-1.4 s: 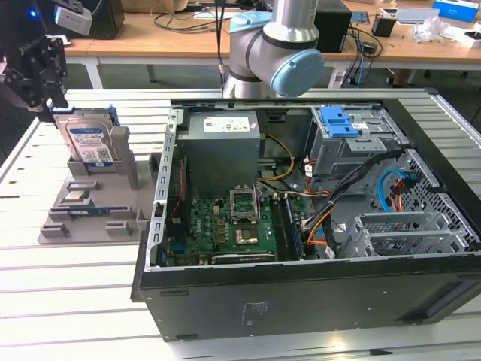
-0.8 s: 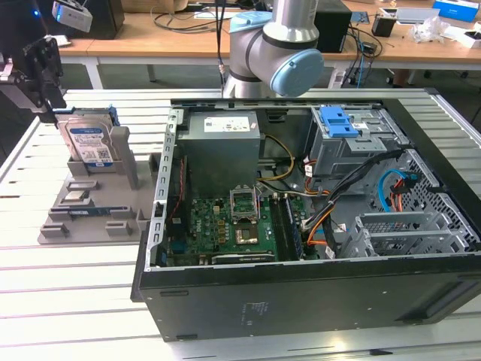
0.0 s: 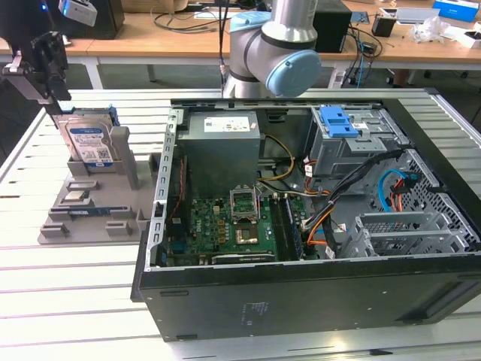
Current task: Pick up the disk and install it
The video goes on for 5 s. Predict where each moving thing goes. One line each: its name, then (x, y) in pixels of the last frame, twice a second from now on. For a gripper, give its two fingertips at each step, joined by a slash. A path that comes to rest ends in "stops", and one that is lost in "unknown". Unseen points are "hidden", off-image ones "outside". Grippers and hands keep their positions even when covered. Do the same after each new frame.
black two-finger gripper: (56, 115)/(66, 100) (58, 116)/(68, 101) (60, 117)/(70, 103) (62, 118)/(72, 104) (65, 120)/(74, 107) (68, 126)/(76, 113) (70, 132)/(77, 119) (72, 135)/(78, 124) stops

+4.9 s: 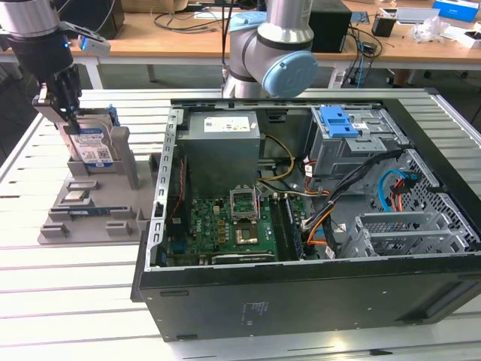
hard disk in blue caddy: (91, 141) (90, 139) (90, 137) (89, 134) (86, 126) (84, 121) (82, 114) (79, 106) (77, 101) (76, 97) (73, 89)
black two-finger gripper: (74, 134)/(77, 126) (73, 131)/(76, 124) (71, 129)/(74, 121) (70, 127)/(73, 119) (66, 118)/(69, 111) (64, 112)/(66, 105) (60, 104)/(63, 96) (56, 95)/(59, 87) (53, 90)/(56, 82) (51, 84)/(54, 77) (46, 75)/(50, 68)

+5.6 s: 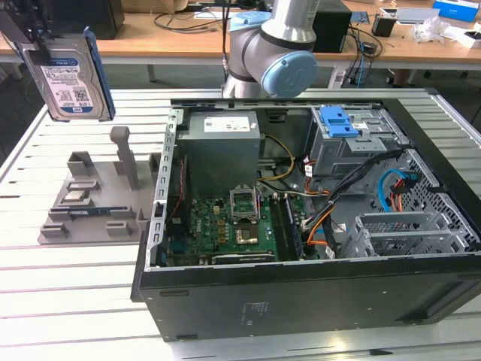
hard disk in blue caddy: (69, 79) (67, 73) (64, 65) (61, 57) (58, 47) (53, 34) (52, 31) (51, 27) (50, 24) (62, 24) (74, 24)
black two-finger gripper: (41, 65)/(45, 58) (39, 58)/(42, 51) (34, 49)/(38, 42) (30, 40)/(34, 33) (24, 28)/(29, 21) (19, 14)/(23, 8) (18, 11)/(22, 6) (16, 7)/(21, 3) (15, 3)/(20, 0) outside outside

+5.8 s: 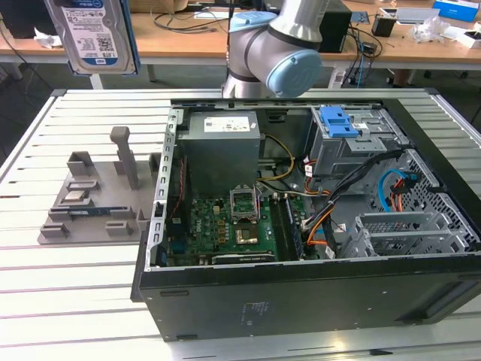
hard disk in blue caddy: (92, 24) (104, 24) (115, 24) (127, 24) (138, 24) (148, 24) (158, 24) (168, 24) (177, 24) (186, 24) (196, 24)

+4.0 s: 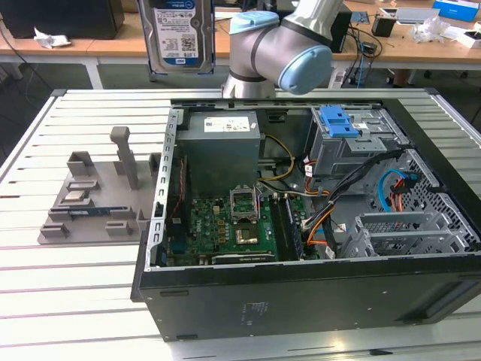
hard disk in blue caddy: (177, 24) (186, 24) (196, 24) (205, 24) (216, 24) (223, 25) (226, 26) (229, 28) (230, 30) (231, 33) (233, 35)
black two-finger gripper: outside outside outside outside outside (207, 8)/(208, 2) (210, 9)/(212, 3) (213, 11)/(214, 5) (214, 14)/(215, 8) (215, 17)/(217, 10) (216, 19)/(218, 12)

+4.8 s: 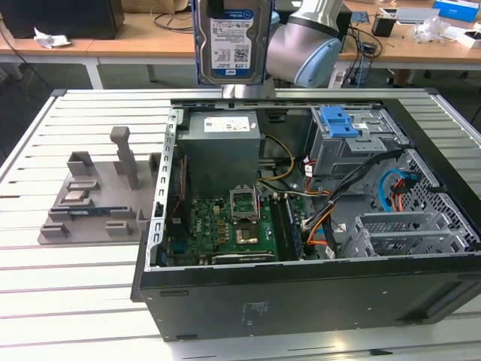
hard disk in blue caddy: (232, 35) (234, 37) (236, 39) (238, 41) (241, 43) (243, 45) (246, 47) (248, 49) (251, 52) (255, 55) (257, 58)
black two-finger gripper: (216, 18)/(217, 11) (218, 20)/(219, 13) (220, 22)/(221, 15) (222, 23)/(223, 17) (224, 26)/(225, 19) (227, 28)/(227, 21) (229, 30)/(230, 23) (232, 33)/(232, 25) (235, 35)/(236, 28) (238, 38)/(239, 31) (241, 41)/(241, 33)

